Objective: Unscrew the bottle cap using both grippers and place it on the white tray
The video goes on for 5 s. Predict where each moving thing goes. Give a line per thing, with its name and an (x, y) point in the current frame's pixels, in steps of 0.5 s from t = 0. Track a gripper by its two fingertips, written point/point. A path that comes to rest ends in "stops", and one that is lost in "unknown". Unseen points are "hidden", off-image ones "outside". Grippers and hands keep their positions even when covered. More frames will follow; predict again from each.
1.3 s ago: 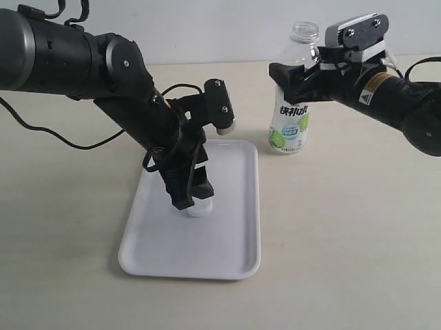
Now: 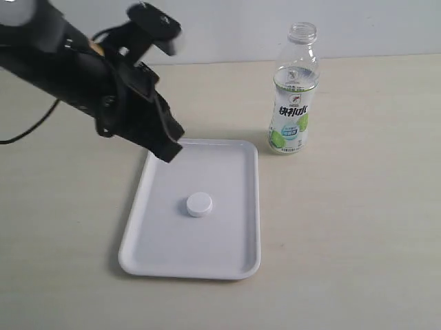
robot's left gripper: (180, 139)/(181, 139) outside outside outside outside outside outside outside stops

